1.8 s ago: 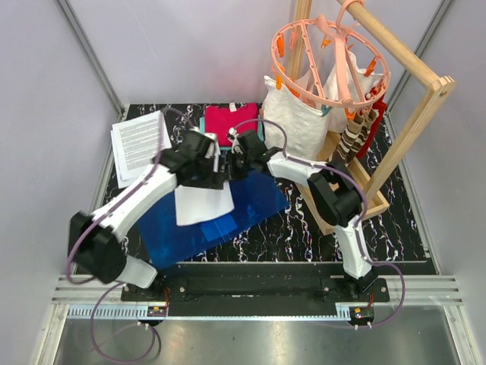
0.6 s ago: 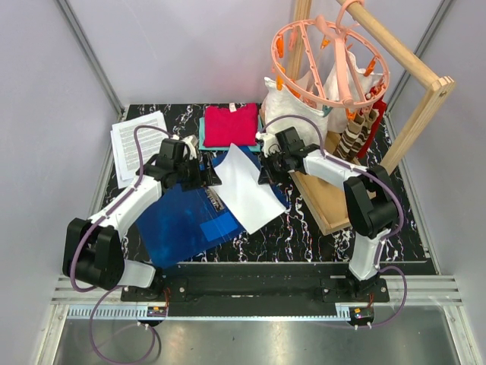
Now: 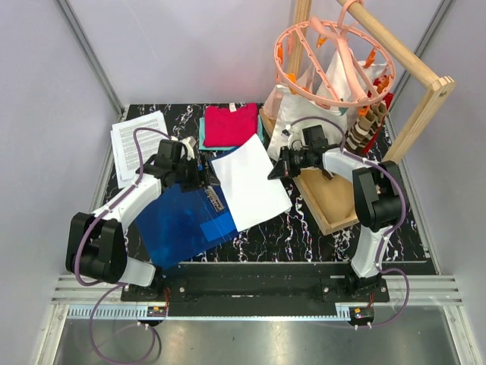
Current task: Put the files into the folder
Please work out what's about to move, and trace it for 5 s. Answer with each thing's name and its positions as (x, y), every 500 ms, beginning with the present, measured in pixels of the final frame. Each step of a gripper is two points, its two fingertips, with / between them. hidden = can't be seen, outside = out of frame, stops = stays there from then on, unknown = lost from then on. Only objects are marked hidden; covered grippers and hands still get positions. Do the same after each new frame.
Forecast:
blank white sheet: (251, 183) (250, 191) (250, 194) (251, 192) (250, 193) (248, 194) (247, 195) (248, 193) (248, 190) stops
robot's right gripper: (269, 179)/(269, 179) (265, 183)/(265, 183) (266, 185)/(266, 185) (270, 185)/(270, 185) (268, 183)/(268, 183) (263, 184)/(263, 184) (260, 190)/(264, 193) (262, 201)/(262, 201) (260, 195)/(260, 195) (256, 189)/(256, 189) (251, 188)/(251, 188)

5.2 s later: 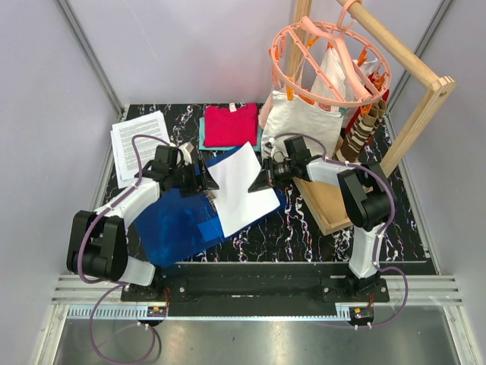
robot's left gripper: (202, 192)/(218, 187) (197, 194)/(213, 188) (195, 189)/(210, 182) (194, 190)/(209, 182) (194, 189)/(209, 182) (166, 171)/(180, 159) (150, 159)/(159, 145) (147, 157)/(158, 145) (162, 147)/(176, 140) (163, 158)/(176, 154) (166, 160)/(170, 159)
robot's right gripper: (250, 192)/(250, 192) (250, 184)/(250, 184) (250, 189)/(250, 189) (250, 189)/(250, 189) (247, 188)/(258, 188) (241, 160)/(263, 152) (181, 148)/(199, 147) (182, 154)/(198, 156) (214, 126)/(237, 123) (237, 137)/(258, 134) (230, 144)/(249, 143)

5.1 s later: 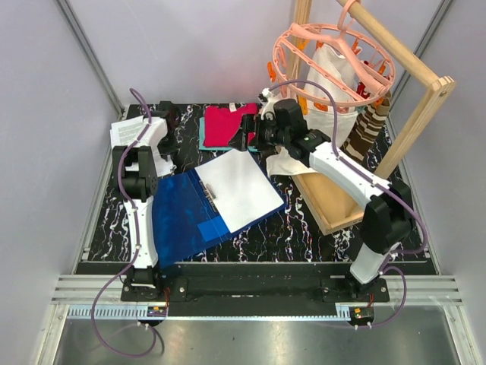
sheet of printed text: (141, 147) (141, 148) (142, 148) (143, 147) (147, 148) (148, 149) (152, 151) (153, 153) (153, 150) (158, 153) (172, 164)
robot's left gripper: (166, 160)/(170, 159) (169, 161)/(169, 161) (166, 158)/(166, 158) (170, 156)/(170, 156) (172, 155)/(172, 155) (171, 157)/(171, 157) (170, 158)/(171, 158) (171, 158)/(171, 158) (170, 154)/(170, 154) (180, 152)/(180, 152) (187, 159)/(187, 159)
robot's right gripper: (229, 145)/(248, 143) (209, 152)/(226, 151) (188, 148)/(204, 150) (177, 142)/(190, 147) (176, 156)/(186, 160) (174, 153)/(181, 156) (174, 155)/(181, 158) (175, 156)/(186, 161) (180, 137)/(195, 144) (177, 138)/(189, 144) (183, 149)/(183, 149)

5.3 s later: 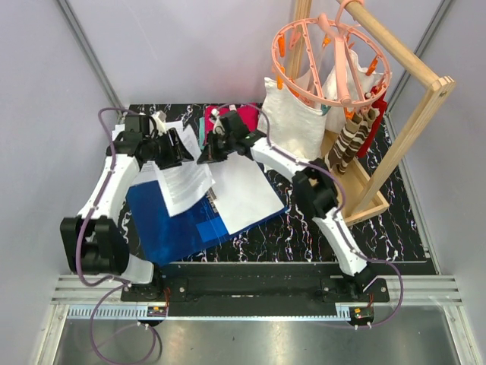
sheet of printed text: (181, 171) (243, 172) (240, 184) (238, 185) (238, 185) (238, 186) (239, 188) stops
robot's left gripper: (182, 162)/(192, 158) (192, 174)/(200, 167) (190, 185)/(198, 178) (188, 186)/(197, 180) (188, 187)/(197, 181) (188, 186)/(197, 179) (188, 186)/(197, 179) (181, 180)/(193, 173) (171, 172)/(185, 168) (140, 167)/(153, 156) (147, 168)/(160, 157)
robot's right gripper: (199, 162)/(199, 162) (254, 166)/(254, 166) (253, 174)/(253, 174) (252, 176)/(252, 176) (254, 179)/(254, 179) (254, 180)/(254, 180) (253, 180)/(261, 181) (249, 186)/(263, 186) (245, 162)/(267, 159) (182, 161)/(200, 165) (177, 168)/(187, 173)

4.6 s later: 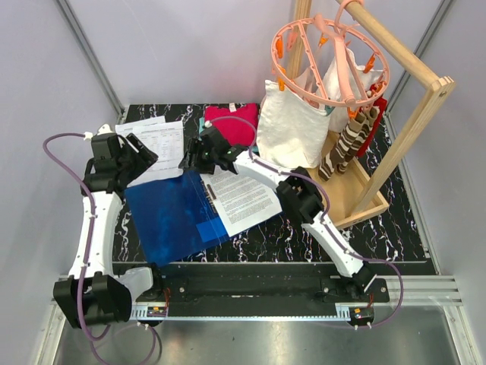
printed form sheet: (150, 154) (150, 154) (148, 153) (181, 137) (212, 173) (231, 186) (241, 185) (240, 189) stops
robot's left gripper: (142, 167)/(155, 155) (148, 168)/(161, 156) (148, 163)/(161, 151) (144, 158)/(159, 146) (153, 159)/(167, 147) (159, 160)/(174, 149) (160, 161)/(175, 149) (161, 161)/(176, 151) (161, 161)/(176, 150) (161, 161)/(176, 150) (161, 155)/(176, 148)
robot's right gripper: (180, 167)/(195, 171) (176, 169)/(185, 173) (176, 171)/(176, 171) (181, 139)/(181, 139) (246, 184)/(246, 184) (266, 191)/(266, 191) (275, 192)/(275, 192) (270, 196)/(270, 196) (268, 196)/(268, 196) (264, 199)/(269, 198) (255, 196)/(278, 190)

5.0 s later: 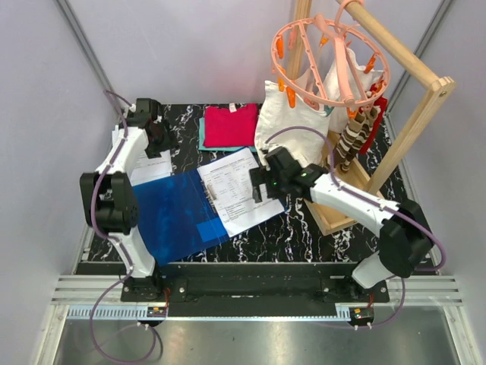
printed form sheet: (143, 151) (143, 151) (143, 151) (143, 151) (142, 150) (149, 151) (159, 151) (159, 152) (160, 149) (186, 156) (225, 190)
robot's left gripper: (161, 155)/(176, 148) (159, 164)/(173, 161) (162, 168)/(170, 167) (168, 168)/(168, 168) (167, 156)/(167, 156) (177, 165)/(177, 165) (187, 167)/(187, 167) (185, 168)/(185, 168) (182, 171)/(190, 170) (160, 145)/(176, 141) (172, 161)/(186, 156)
robot's right gripper: (255, 196)/(278, 190) (230, 174)/(255, 168) (226, 174)/(251, 167) (208, 175)/(230, 168) (203, 152)/(222, 152) (185, 138)/(200, 144) (187, 151)/(196, 154) (183, 151)/(187, 152) (183, 149)/(183, 149) (194, 140)/(194, 140) (249, 181)/(249, 181)

